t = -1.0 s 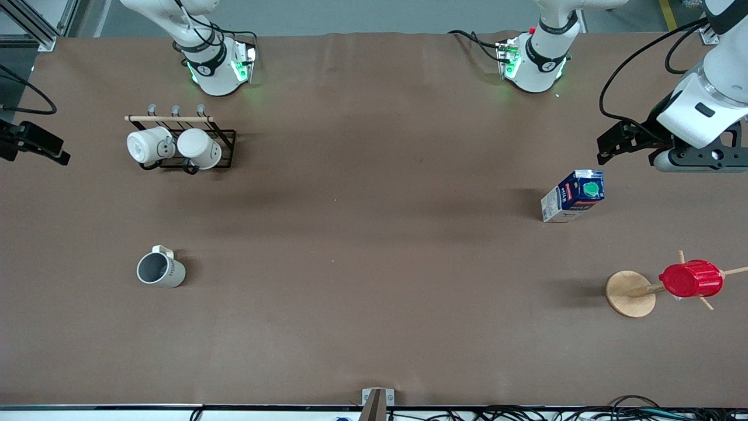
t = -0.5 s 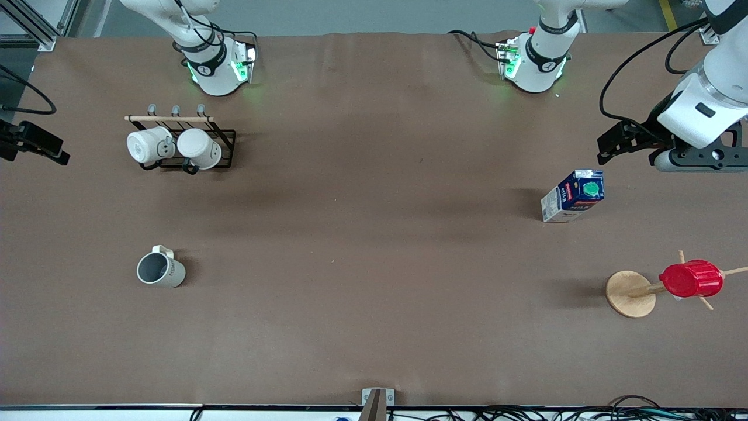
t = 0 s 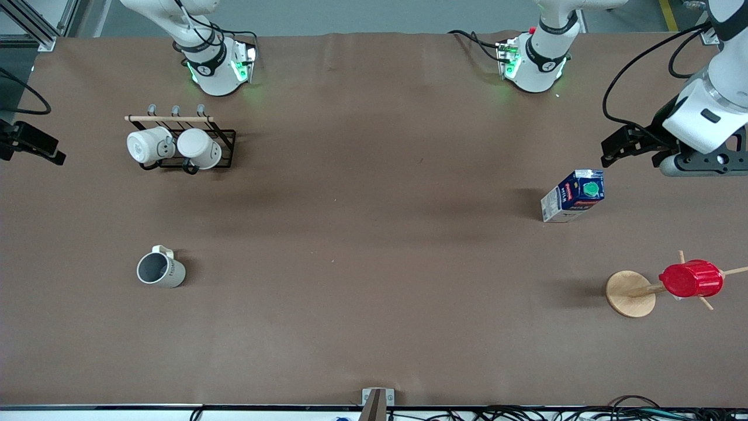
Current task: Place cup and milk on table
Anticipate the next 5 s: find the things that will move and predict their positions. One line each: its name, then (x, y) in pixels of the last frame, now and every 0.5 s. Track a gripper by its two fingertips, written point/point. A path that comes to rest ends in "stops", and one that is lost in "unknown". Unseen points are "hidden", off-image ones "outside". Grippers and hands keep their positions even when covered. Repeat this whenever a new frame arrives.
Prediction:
gray mug: (161, 268) (161, 268) (161, 268) (161, 268) (161, 268) (161, 268) (161, 268) (161, 268) (161, 268) (173, 265) (253, 247)
blue and white milk carton: (573, 196) (573, 196) (573, 196) (573, 196) (573, 197) (573, 198) (574, 199) (557, 205) (517, 218) (447, 218) (407, 215)
robot's left gripper: (605, 164)/(652, 164) (594, 191)/(634, 189) (589, 198)/(625, 194) (580, 194)/(615, 190) (574, 189)/(607, 185) (570, 192)/(601, 188) (574, 193)/(595, 191) (580, 198)/(600, 196) (539, 209)/(561, 210) (443, 206)/(465, 207) (389, 204)/(409, 204)
robot's right gripper: (14, 156)/(62, 161) (14, 156)/(62, 160) (10, 157)/(59, 159) (10, 156)/(59, 159) (10, 156)/(59, 159) (16, 168)/(64, 171) (89, 243)/(128, 241) (117, 273)/(152, 267) (140, 274)/(156, 271) (153, 269)/(155, 269) (234, 254)/(236, 254)

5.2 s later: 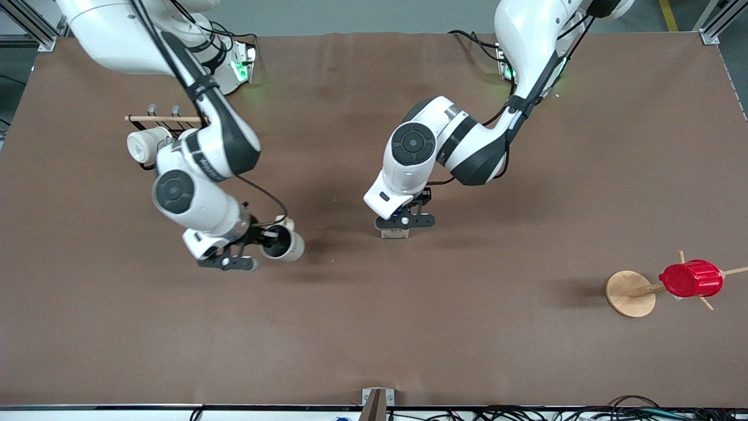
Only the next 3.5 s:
gray mug: (283, 241) (318, 232) (354, 222) stops
robot's left gripper: (386, 206)/(407, 205) (381, 209)/(416, 207) (411, 202)/(451, 198) (479, 184)/(522, 183) (535, 159)/(581, 162) (563, 160)/(610, 163) (590, 162)/(639, 167) (596, 163)/(643, 166)
robot's right gripper: (266, 243)/(267, 243) (321, 224)/(323, 224) (339, 224)/(340, 224) (347, 218)/(351, 218) (329, 227)/(350, 229) (195, 228)/(234, 238) (68, 193)/(114, 203) (22, 138)/(71, 145)

